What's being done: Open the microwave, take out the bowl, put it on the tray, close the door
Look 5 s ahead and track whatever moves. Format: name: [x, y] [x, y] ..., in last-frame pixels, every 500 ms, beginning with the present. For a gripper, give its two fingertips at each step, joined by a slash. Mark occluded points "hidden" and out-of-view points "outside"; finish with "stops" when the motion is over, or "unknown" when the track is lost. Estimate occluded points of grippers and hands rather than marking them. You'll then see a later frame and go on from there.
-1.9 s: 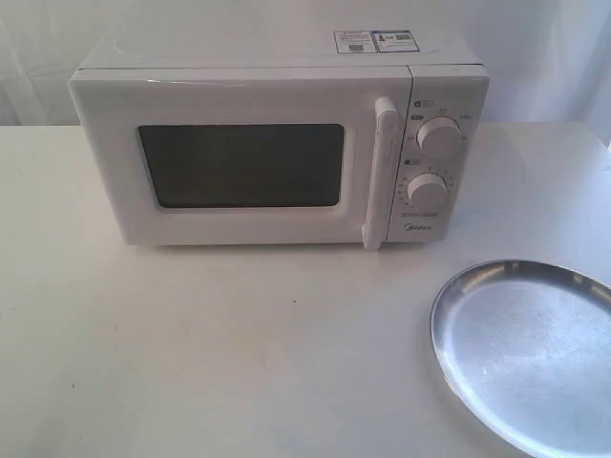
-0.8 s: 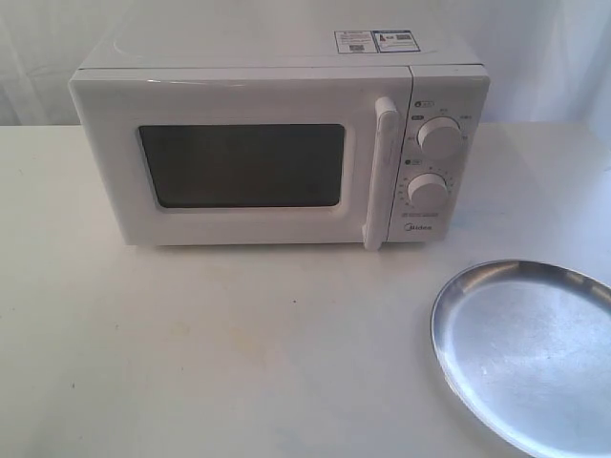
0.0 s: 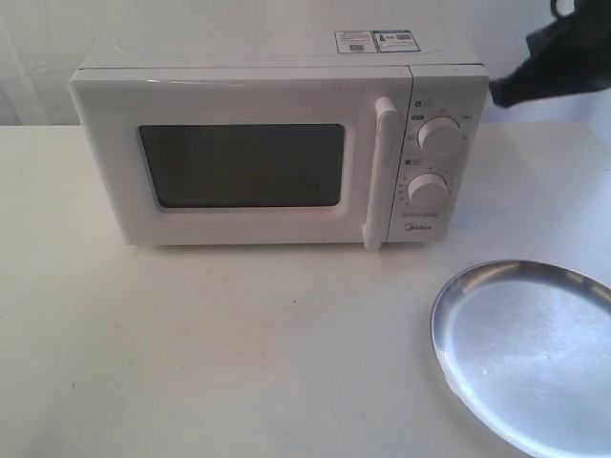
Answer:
white microwave: [279, 126] [279, 126] [279, 126] [279, 126] [265, 121] [257, 118] [254, 118] [247, 115] [246, 113] [247, 110] [248, 109]
white microwave door with dark window: [246, 158] [246, 158] [246, 158] [246, 158] [229, 150] [219, 145] [216, 144] [209, 141] [207, 138] [211, 135] [213, 133]
robot's right gripper: [547, 43]/[547, 42] [430, 238]/[430, 238] [362, 265]/[362, 265] [455, 223]/[455, 223] [448, 196]/[448, 196] [390, 214]/[390, 214] [365, 194]/[366, 193] [337, 212]/[353, 189] [357, 239]/[369, 216] [393, 230]/[406, 206] [354, 196]/[365, 168]

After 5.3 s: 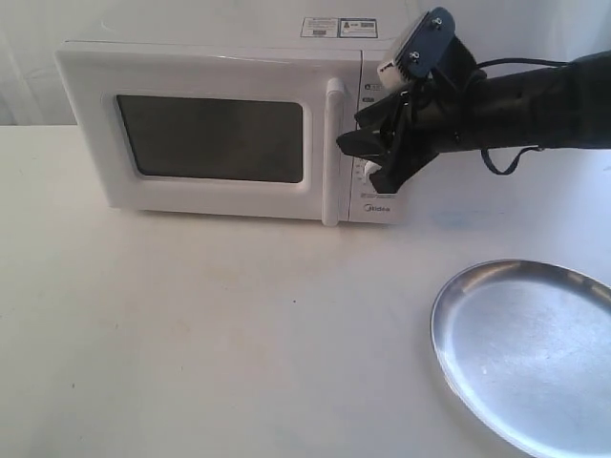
white microwave door with dark window: [213, 133] [213, 133] [213, 131] [212, 130] [211, 132] [208, 136] [204, 139] [195, 156] [169, 181] [133, 209] [89, 224]
robot's right gripper: [349, 144]/[367, 119] [338, 163]/[363, 140] [325, 161]/[348, 140] [320, 157]/[338, 141] [321, 163]/[329, 154] [325, 163]/[331, 156] [316, 175]/[320, 168] [314, 209]/[314, 208] [316, 240]/[316, 240] [233, 201]/[233, 200] [242, 152]/[244, 149]

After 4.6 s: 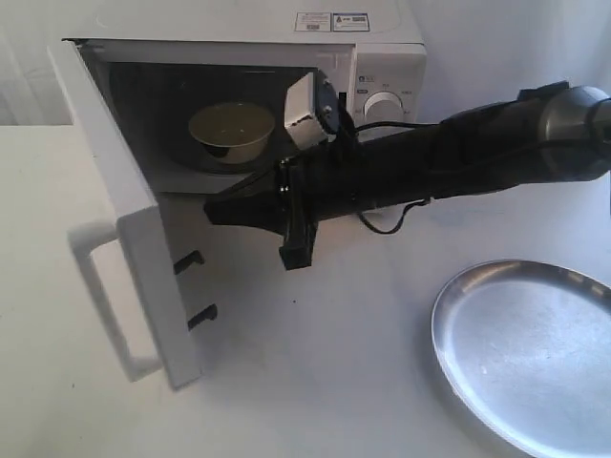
white microwave door with dark window: [126, 215] [80, 227] [45, 230] [33, 223] stops
beige bowl: [232, 132] [232, 132] [232, 132] [235, 129] [227, 115] [266, 107] [418, 184] [509, 290] [493, 302] stops
robot's right gripper: [212, 210]/[212, 210] [233, 155]/[240, 145] [223, 166]/[245, 131] [220, 159]/[238, 124] [241, 156]/[242, 153] [225, 133]/[227, 130] [473, 228]/[476, 225] [470, 323]/[485, 308] [434, 241]/[437, 238] [529, 30]/[530, 30] [565, 197]/[565, 197]

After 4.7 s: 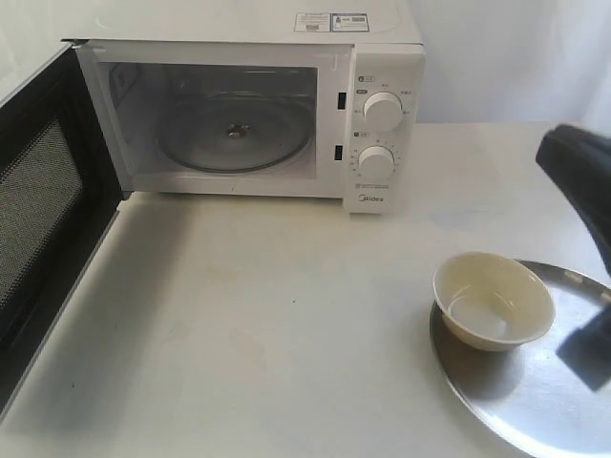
white microwave door with dark window: [29, 219] [35, 224] [41, 228] [59, 234] [167, 184] [199, 150] [206, 138] [208, 132] [210, 127] stops
robot's left gripper: outside outside outside outside outside [176, 105]/[178, 105] [356, 78]/[358, 79] [373, 41]/[376, 42] [405, 47]/[407, 48] outside outside
robot's right gripper: [555, 135]/[555, 134] [567, 197]/[567, 197] [552, 213]/[553, 213] [546, 222]/[546, 222] [545, 222]/[546, 222] [538, 233]/[538, 233] [537, 238]/[537, 238] [537, 240]/[537, 240] [537, 240]/[538, 240] [533, 246]/[533, 246] [607, 240]/[607, 240]

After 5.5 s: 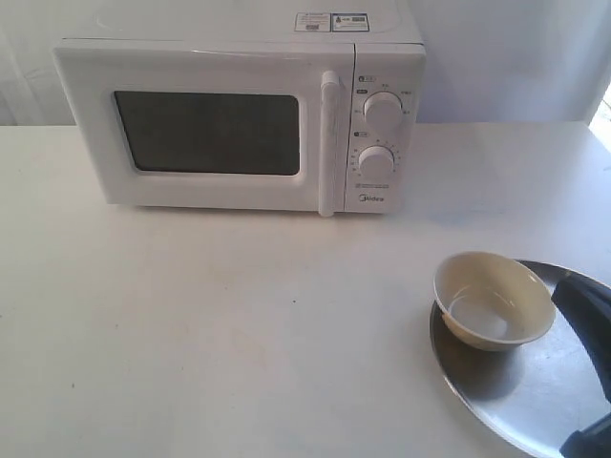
robot's left gripper: [45, 184]/[49, 185] [64, 222]/[68, 224] [5, 262]/[9, 263] outside stops
robot's right gripper: [568, 285]/[568, 284] [566, 287]/[566, 287] [565, 288]/[565, 288] [565, 288]/[565, 288] [570, 285]/[570, 285] outside [609, 339]/[609, 339] [595, 374]/[596, 374] outside outside outside

